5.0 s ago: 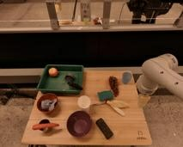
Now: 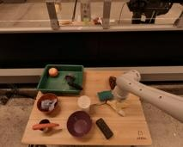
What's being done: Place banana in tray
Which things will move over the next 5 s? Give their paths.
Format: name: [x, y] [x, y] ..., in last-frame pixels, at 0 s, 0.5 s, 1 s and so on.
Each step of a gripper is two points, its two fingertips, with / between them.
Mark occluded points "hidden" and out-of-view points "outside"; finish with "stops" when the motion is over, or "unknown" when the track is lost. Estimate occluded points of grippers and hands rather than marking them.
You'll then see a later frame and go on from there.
peeled banana: [118, 106] [115, 104] [113, 102] [111, 100] [109, 98] [107, 96] [105, 94] [103, 92] [101, 90] [99, 88] [97, 86]
robot's right gripper: [118, 110]/[113, 93] [118, 110]/[113, 93] [117, 109]/[112, 93] [116, 107]/[112, 94] [115, 103]/[113, 98] [114, 99]/[113, 97] [111, 95]/[111, 94] [107, 91]/[106, 89] [101, 87]/[101, 85] [100, 87]/[98, 79] [98, 86]/[93, 73]

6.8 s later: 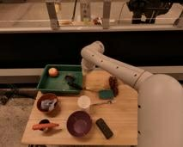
peeled banana: [93, 88] [93, 88] [93, 88] [93, 88] [93, 88] [94, 89] [96, 87] [96, 76] [94, 78] [94, 83] [93, 90]
robot's right gripper: [84, 74]/[84, 72] [87, 80]/[84, 73] [92, 89]/[88, 75] [93, 93]/[89, 80] [92, 96]/[91, 84] [91, 93]/[91, 87] [92, 89]/[91, 82] [93, 77]/[92, 69] [93, 66]/[92, 59] [93, 69]/[91, 61] [96, 76]/[92, 61]

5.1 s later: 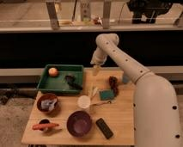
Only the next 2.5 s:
robot's right gripper: [95, 77]/[91, 63] [94, 88]/[89, 74] [93, 95]/[88, 81] [90, 94]/[88, 87] [89, 91]/[89, 90] [91, 89]/[91, 88]

